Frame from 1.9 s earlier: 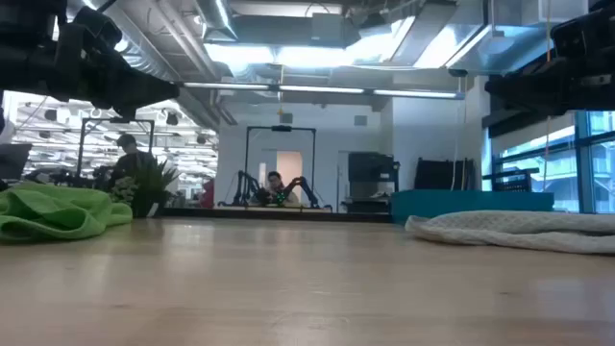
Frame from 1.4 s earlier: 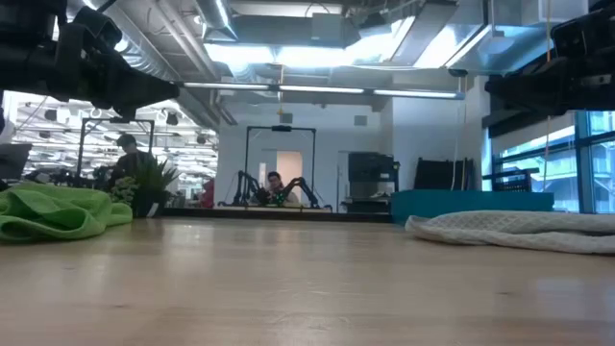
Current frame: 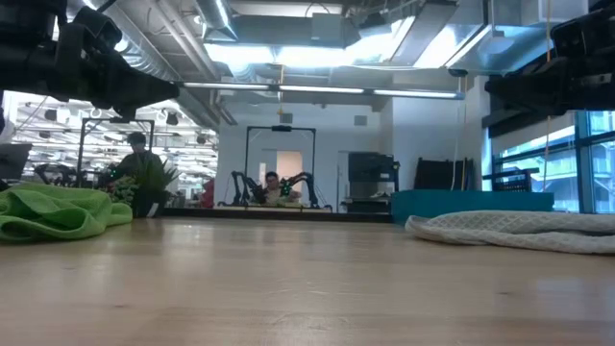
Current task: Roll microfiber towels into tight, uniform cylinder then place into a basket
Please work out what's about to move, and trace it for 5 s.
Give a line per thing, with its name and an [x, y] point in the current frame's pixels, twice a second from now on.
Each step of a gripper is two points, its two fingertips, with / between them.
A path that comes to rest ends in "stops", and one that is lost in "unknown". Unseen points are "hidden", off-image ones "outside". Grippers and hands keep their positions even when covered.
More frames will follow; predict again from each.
robot's left gripper: [179, 92]/[178, 90] [180, 70]/[179, 67] [183, 8]/[183, 8] [240, 20]/[240, 20] [291, 78]/[291, 78] [368, 63]/[369, 61] [427, 127]/[430, 127] [452, 189]/[454, 191] [453, 183]/[456, 186] [450, 186]/[454, 190] [449, 227]/[453, 233]
robot's right gripper: [486, 88]/[486, 88] [487, 87]/[487, 87] [487, 85]/[487, 85] [487, 81]/[487, 81] [505, 41]/[504, 41] [497, 32]/[496, 32] [500, 9]/[500, 10] stops

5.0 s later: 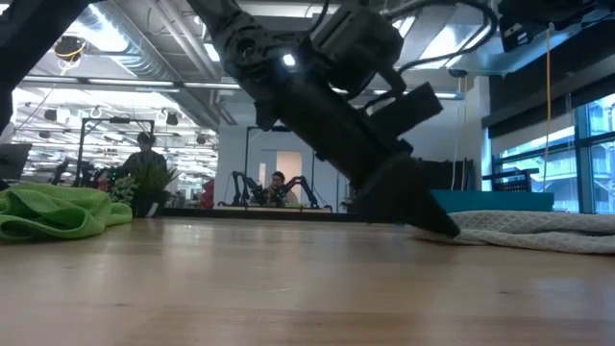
light grey waffle towel: [523, 232] [507, 227] [492, 222] [477, 217] [454, 221] [444, 196] [434, 167] [415, 154] [407, 145] [393, 150] [388, 153]
robot's left gripper: [449, 227]/[453, 233] [433, 241]/[436, 245] [405, 232]/[405, 232] [339, 163]/[339, 163] [285, 180]/[285, 180] [328, 84]/[328, 84] outside outside outside outside outside
robot's right gripper: [501, 8]/[500, 8] [501, 8]/[500, 8] [501, 8]/[500, 8] [482, 49]/[481, 49] [466, 69]/[465, 69] [472, 55]/[460, 62] [464, 44]/[450, 52] [412, 72]/[403, 77] [391, 81]/[386, 85] [420, 10]/[412, 18] [419, 29]/[411, 36]

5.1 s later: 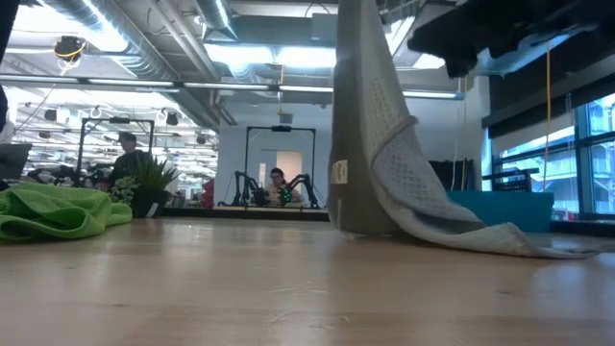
light grey waffle towel: [388, 153] [384, 153] [380, 154] [380, 154] [379, 154] [379, 152] [379, 151] [382, 138] [376, 124] [366, 118] [332, 110]
robot's right gripper: [413, 41]/[408, 48] [431, 62]/[424, 70] [441, 54]/[426, 67] [413, 88]/[403, 109] [408, 128]/[402, 146] [392, 125]/[389, 142] [390, 132]/[390, 134] [418, 55]/[418, 56] outside outside outside

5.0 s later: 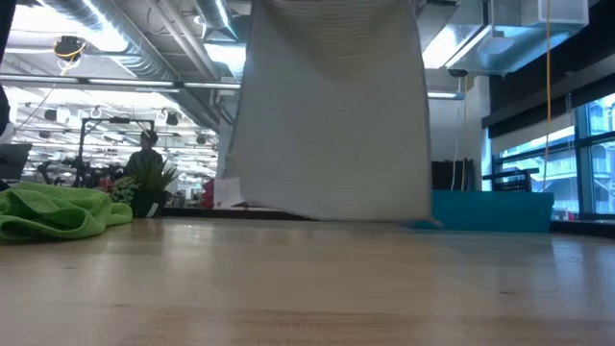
light grey waffle towel: [332, 110] [343, 120] [348, 123] [361, 123] [370, 129] [360, 137] [343, 134] [328, 127] [326, 134] [331, 127] [323, 113]
robot's right gripper: outside outside [435, 2]/[435, 2] outside [510, 31]/[510, 32] [437, 26]/[437, 26] [398, 26]/[398, 26] [394, 8]/[394, 8] [418, 31]/[418, 31] [461, 24]/[460, 24] outside

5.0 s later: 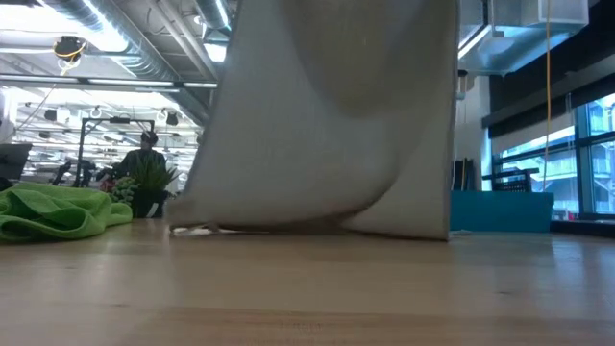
light grey waffle towel: [323, 113] [377, 106] [386, 106] [356, 133] [348, 159] [348, 175] [350, 195] [350, 204] [351, 222] [352, 231] [353, 233]
robot's left gripper: outside outside outside outside [232, 36]/[232, 36] [223, 84]/[223, 84] [204, 142]/[204, 142] [190, 168]/[190, 168] [191, 169]/[191, 169] [196, 167]/[194, 169] [227, 182]/[226, 187]
robot's right gripper: outside outside outside [468, 3]/[468, 4] [461, 64]/[461, 64] [474, 101]/[474, 101] [495, 149]/[495, 149] [508, 162]/[507, 162] [521, 160]/[510, 164] [516, 145]/[493, 155] [510, 139]/[487, 150]

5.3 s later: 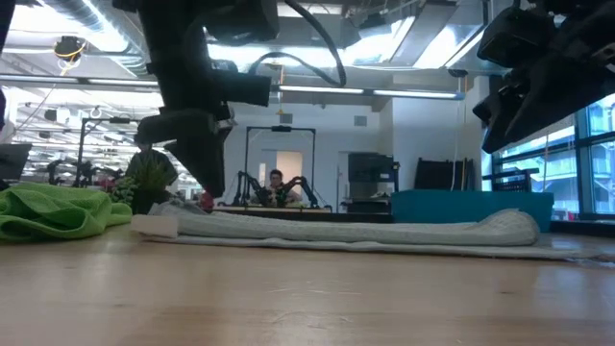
light grey waffle towel: [354, 235] [354, 235] [353, 234] [352, 229] [354, 237] [348, 237] [333, 237] [320, 238] [313, 238] [308, 239] [293, 240]
robot's left gripper: [220, 193]/[218, 196] [196, 214]/[193, 217] [193, 222]/[187, 224] [178, 225]/[169, 224] [211, 194]/[204, 194] [232, 211]/[230, 213] [217, 234]/[214, 236] [188, 245]/[184, 247] [200, 183]/[199, 185] [156, 232]/[154, 236] [160, 244]/[158, 243]
robot's right gripper: [510, 139]/[487, 150] [510, 138]/[486, 149] [509, 138]/[486, 149] [509, 138]/[486, 149] [509, 140]/[486, 151] [502, 215]/[481, 218] [490, 244]/[474, 240] [466, 239]/[455, 232] [444, 207]/[430, 204] [489, 240]/[468, 238] [450, 234]/[440, 228]

